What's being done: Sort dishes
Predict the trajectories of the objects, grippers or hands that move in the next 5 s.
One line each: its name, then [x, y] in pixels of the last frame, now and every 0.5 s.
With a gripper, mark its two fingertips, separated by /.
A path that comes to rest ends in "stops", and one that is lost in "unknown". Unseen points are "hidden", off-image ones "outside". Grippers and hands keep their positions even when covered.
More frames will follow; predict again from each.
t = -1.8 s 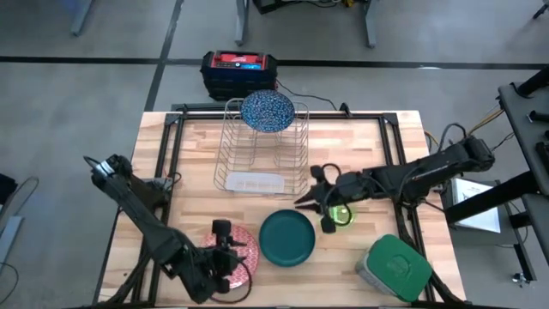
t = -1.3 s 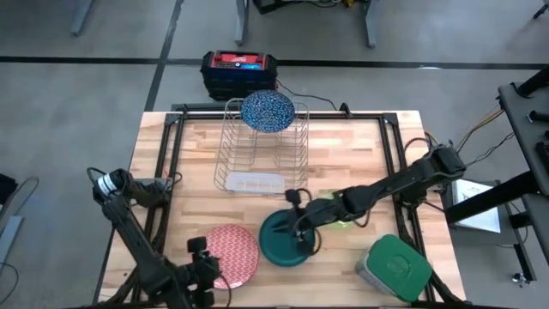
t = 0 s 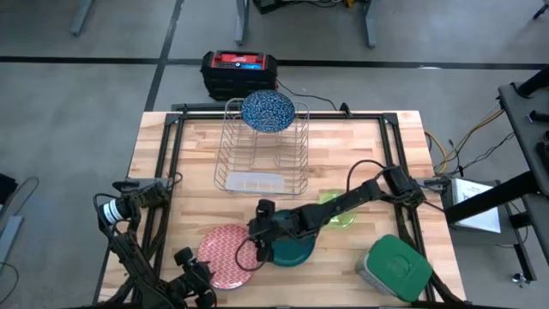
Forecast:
red patterned plate: [228, 257] [229, 256] [229, 255] [230, 254] [231, 252] [232, 250] [233, 249] [235, 250] [239, 252] [240, 253] [242, 255]
light blue plate: hidden hidden hidden [228, 256] [229, 255] [230, 254] [231, 254] [234, 255] [237, 256] stops
dark teal plate: [287, 238] [288, 238] [288, 238] [288, 238] [290, 238] [291, 238] [292, 238] [294, 237] [297, 236] stops
robot's left gripper: [211, 263]/[215, 271] [212, 266]/[217, 274] [214, 265]/[219, 272] [215, 262]/[221, 270] [216, 259]/[222, 266] [218, 255]/[223, 261] [220, 253]/[226, 260] [221, 251]/[226, 258] [218, 251]/[224, 258] [215, 252]/[221, 258] [219, 248]/[225, 254]
robot's right gripper: [247, 237]/[248, 225] [248, 238]/[249, 224] [247, 234]/[247, 221] [246, 232]/[247, 220] [247, 234]/[247, 221] [248, 231]/[248, 219] [247, 231]/[247, 221] [244, 224]/[244, 221] [244, 222]/[244, 220] [245, 226]/[245, 222] [254, 240]/[254, 232]

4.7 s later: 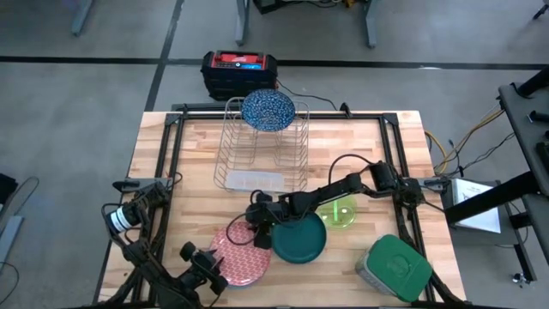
red patterned plate: [240, 253] [244, 256] [247, 259] stops
light blue plate: [238, 256] [242, 258] [246, 260] stops
robot's left gripper: [216, 251]/[222, 258] [221, 248]/[227, 254] [222, 245]/[228, 252] [216, 240]/[223, 245] [223, 255]/[228, 263] [231, 268]/[236, 277] [232, 269]/[237, 278] [231, 268]/[237, 275] [231, 266]/[237, 274] [233, 264]/[239, 271] [234, 260]/[239, 267]
robot's right gripper: [250, 231]/[250, 225] [253, 241]/[254, 232] [249, 234]/[249, 231] [247, 227]/[247, 227] [246, 225]/[246, 225] [261, 226]/[261, 226] [268, 237]/[268, 237] [267, 233]/[267, 233] [262, 240]/[263, 230] [260, 242]/[261, 227] [257, 246]/[258, 235]

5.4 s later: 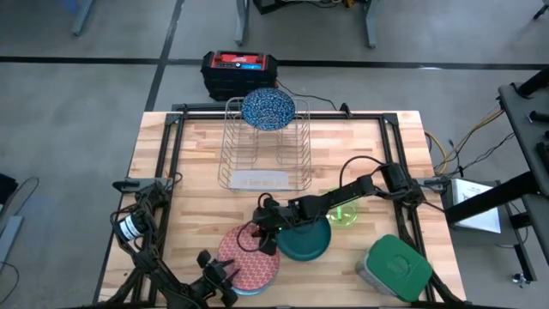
robot's left gripper: [235, 257]/[240, 264] [236, 254]/[242, 261] [235, 254]/[241, 262] [230, 250]/[237, 258] [238, 265]/[243, 275] [225, 264]/[230, 274] [205, 242]/[211, 250] [215, 252]/[221, 262] [219, 244]/[227, 256] [226, 249]/[226, 250] [230, 245]/[230, 245]
robot's right gripper: [254, 240]/[254, 237] [252, 234]/[252, 232] [250, 234]/[250, 232] [248, 231]/[248, 230] [247, 230]/[247, 229] [249, 233]/[248, 232] [249, 235]/[249, 234] [249, 233]/[249, 232] [248, 237]/[247, 236] [247, 236]/[247, 235] [252, 238]/[251, 232]

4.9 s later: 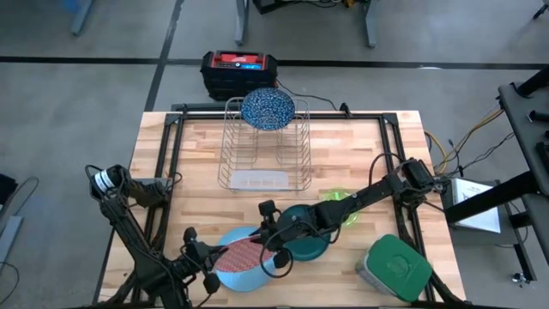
red patterned plate: [242, 254] [245, 249] [248, 244] [271, 250] [325, 265] [372, 271] [386, 277] [379, 285] [374, 289] [366, 284] [346, 262]
robot's left gripper: [229, 247]/[229, 247] [231, 243]/[231, 243] [231, 239]/[233, 245] [229, 245]/[234, 261] [227, 243]/[231, 258] [226, 242]/[231, 257] [226, 241]/[231, 256] stops
robot's right gripper: [251, 239]/[250, 234] [257, 245]/[254, 237] [254, 236]/[254, 234] [266, 229]/[266, 227] [315, 243]/[313, 242] [378, 260]/[376, 260] [376, 275]/[374, 275] [368, 281]/[366, 281] [367, 280]/[365, 281] [364, 281]/[362, 281] [348, 251]/[346, 251]

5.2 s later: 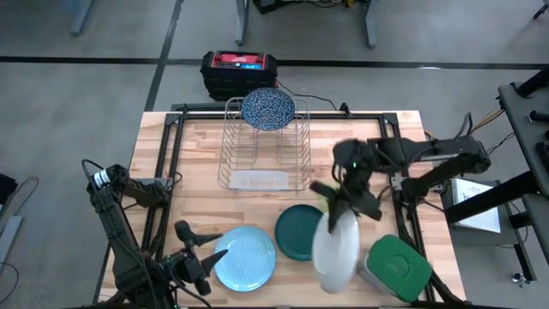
red patterned plate: [335, 249] [272, 134] [270, 116] [268, 98] [266, 100] [267, 104] [269, 108] [272, 112] stops
robot's left gripper: [223, 234]/[228, 248] [220, 224]/[226, 237] [224, 216]/[230, 228] [229, 203]/[235, 214] stops
robot's right gripper: [330, 230]/[328, 229] [288, 119]/[288, 117] [291, 92]/[291, 90] [279, 92]/[279, 91] [276, 97]/[276, 95] [276, 100]/[277, 99] [279, 105]/[279, 103] [281, 109]/[281, 108] stops

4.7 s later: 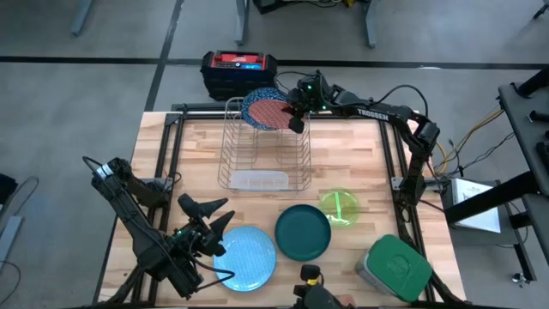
robot's left gripper: [228, 199]/[234, 210] [228, 199]/[234, 210] [228, 199]/[234, 210] [228, 199]/[234, 210] [228, 199]/[234, 210] [228, 196]/[235, 208] [232, 207]/[237, 219] [241, 242]/[243, 252] [237, 252]/[239, 262] [235, 259]/[237, 269] [232, 259]/[234, 268]
robot's right gripper: [282, 110]/[282, 109] [282, 111]/[283, 109] [282, 111]/[282, 109] [282, 111]/[282, 109] [280, 109]/[281, 105] [288, 104]/[291, 98] [298, 136]/[298, 131] [303, 182]/[302, 178] [287, 208]/[286, 204] [264, 219]/[264, 215] [269, 213]/[269, 208]

